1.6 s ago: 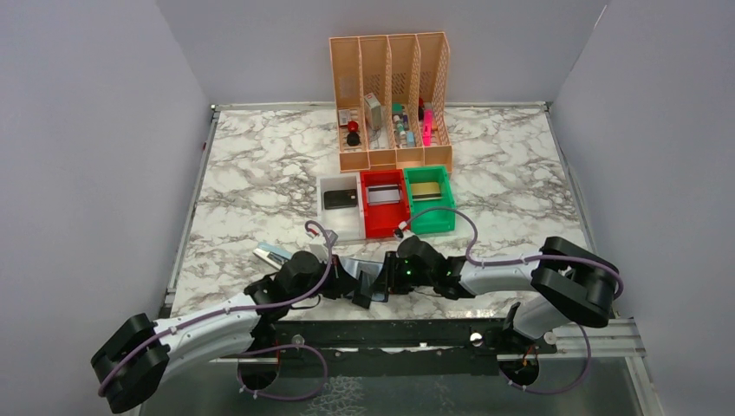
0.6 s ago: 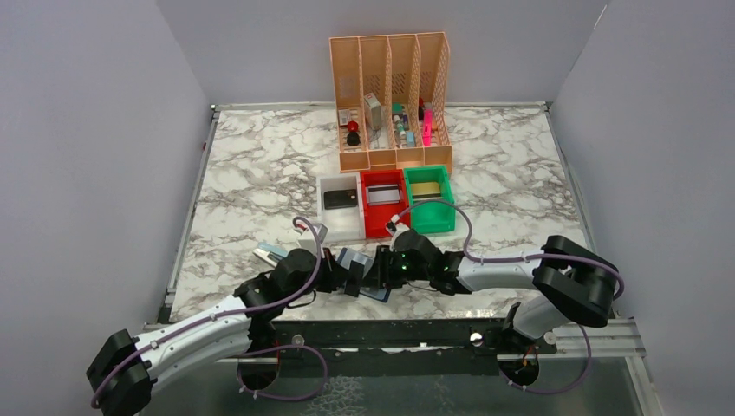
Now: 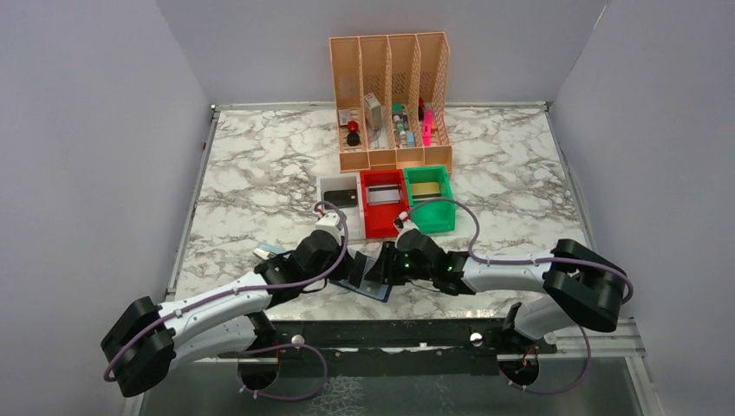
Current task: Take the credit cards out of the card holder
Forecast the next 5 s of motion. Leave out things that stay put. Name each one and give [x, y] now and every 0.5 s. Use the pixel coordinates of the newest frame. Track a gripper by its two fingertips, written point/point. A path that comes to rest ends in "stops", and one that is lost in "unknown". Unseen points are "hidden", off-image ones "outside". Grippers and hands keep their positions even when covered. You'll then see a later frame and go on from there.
dark blue card holder: [363, 277] [368, 280] [373, 283] [378, 287] [384, 292] [386, 294] [390, 295] [394, 296] stops
black credit card: [357, 269] [360, 272] [362, 275] [367, 279] [373, 283] [375, 284] [379, 287] [382, 289] stops
robot's left gripper: [355, 262]/[355, 262] [355, 261]/[355, 261] [357, 266]/[358, 267] [364, 269]/[366, 270] [371, 273]/[373, 274] [374, 276]/[375, 276] [376, 281]/[376, 281] [380, 281]/[380, 281] [381, 284]/[382, 285] [383, 289]/[385, 290] [384, 282]/[384, 282]
robot's right gripper: [366, 276]/[373, 277] [376, 275]/[382, 276] [376, 276]/[382, 277] [376, 279]/[382, 280] [376, 280]/[381, 281] [380, 283]/[383, 283] [379, 281]/[383, 282] [384, 280]/[393, 282] [388, 283]/[395, 286] [391, 284]/[397, 286] [392, 279]/[400, 281]

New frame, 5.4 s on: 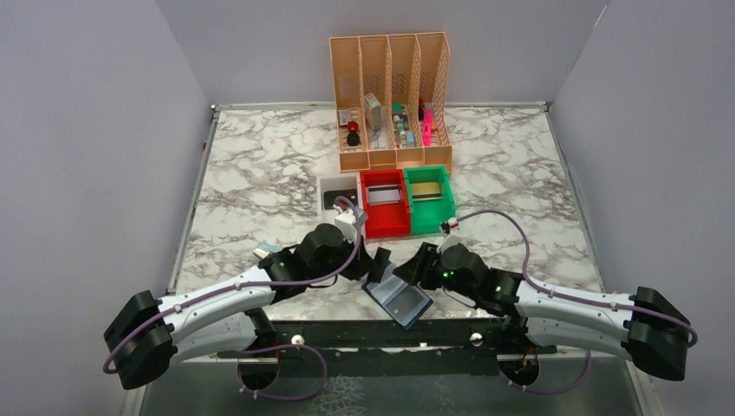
black credit card: [379, 265] [369, 253] [377, 254] [373, 236] [371, 229] [370, 228] [368, 225] [357, 203] [346, 200] hidden hidden
robot's left gripper: [375, 262]/[375, 262] [365, 250]/[365, 250] [373, 250]/[373, 250] [367, 231]/[367, 231] [367, 228]/[367, 228] [364, 225]/[364, 225] [358, 220]/[364, 222] [301, 207]/[327, 199] [272, 212]/[302, 203] [268, 214]/[300, 206] [260, 212]/[293, 203]
robot's right gripper: [395, 270]/[405, 272] [390, 258]/[400, 257] [377, 249]/[383, 248] [378, 243]/[379, 242] [375, 234]/[376, 233] [375, 231]/[376, 230] [374, 226]/[374, 226] [362, 201]/[362, 201] [344, 195]/[344, 195] stops

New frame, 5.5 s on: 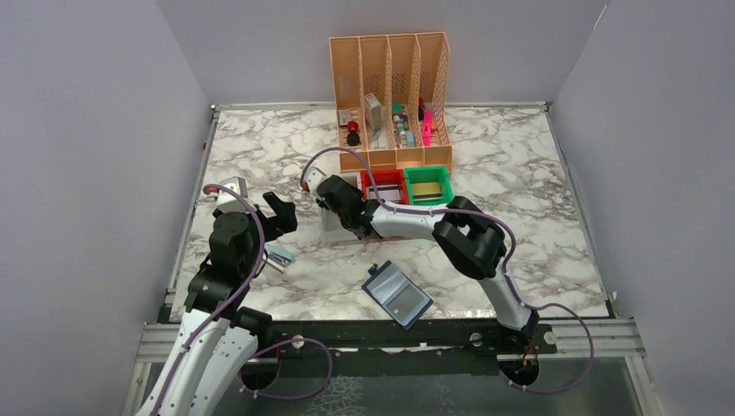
dark blue card holder: [397, 295] [397, 295] [397, 295] [397, 295] [397, 295] [395, 295] [385, 293] [372, 290] stops
robot's left gripper: [258, 212]/[291, 202] [258, 212]/[290, 202] [258, 212]/[290, 202] [264, 213]/[297, 205] [311, 217]/[335, 221] [354, 248]/[374, 258] [369, 258]/[386, 268] [368, 256]/[383, 263] [353, 260]/[367, 264] [352, 266]/[363, 270] [348, 277]/[358, 280]
robot's right gripper: [342, 197]/[349, 188] [338, 201]/[348, 188] [335, 204]/[347, 189] [341, 197]/[360, 184] [408, 281]/[426, 281] [411, 299]/[425, 300] [404, 299]/[417, 300] [395, 277]/[407, 277] [397, 291]/[406, 291] [387, 292]/[395, 293] [383, 291]/[391, 292]

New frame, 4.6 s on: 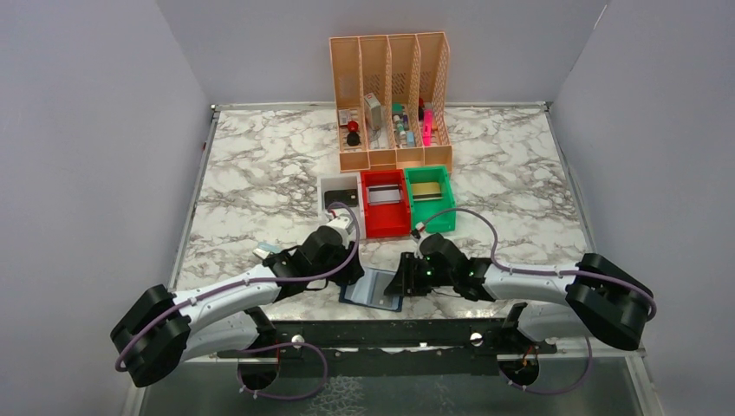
robot's left gripper: [352, 268]/[363, 271] [349, 278]/[357, 280] [350, 278]/[356, 280] [353, 279]/[355, 280] [354, 279]/[356, 280] [353, 280]/[356, 281] [353, 281]/[355, 281] [353, 281]/[355, 281] [352, 277]/[354, 277] [351, 277]/[353, 278] [336, 278]/[352, 281]
robot's right gripper: [385, 292]/[393, 292] [385, 291]/[392, 292] [386, 292]/[394, 293] [382, 288]/[389, 289] [383, 290]/[391, 290] [382, 290]/[390, 291] [377, 288]/[385, 289] [370, 285]/[377, 285] [358, 284]/[365, 284] [364, 285]/[374, 284] [381, 283]/[393, 282]

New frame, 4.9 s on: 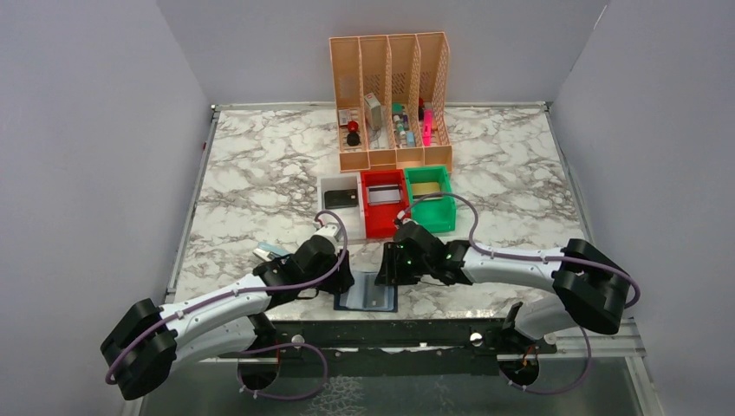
robot's left gripper: [338, 277]/[353, 280] [339, 279]/[349, 281] [340, 280]/[348, 282] [342, 281]/[347, 282] [344, 281]/[348, 282] [346, 283]/[349, 284] [347, 285]/[349, 285] [347, 285]/[349, 285] [334, 274]/[341, 274] [341, 268]/[352, 269] [352, 284]/[358, 285]
robot's right gripper: [376, 282]/[388, 282] [377, 284]/[389, 284] [377, 287]/[389, 287] [379, 287]/[391, 287] [382, 288]/[394, 288] [379, 289]/[390, 289] [367, 285]/[377, 286] [354, 283]/[364, 283] [344, 286]/[353, 286] [364, 296]/[373, 297] [365, 289]/[373, 289]

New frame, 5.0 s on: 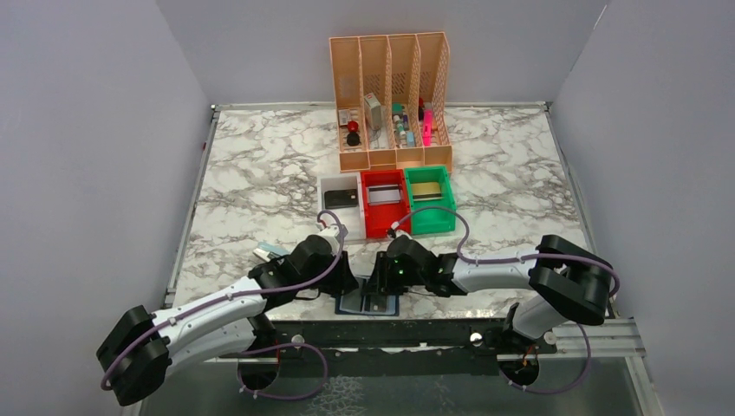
robot's left gripper: [352, 283]/[358, 284] [342, 284]/[353, 285] [341, 289]/[345, 290] [345, 291]/[345, 291] [345, 292]/[345, 292] [345, 292]/[345, 292] [350, 276]/[356, 277] [353, 288]/[356, 288] stops

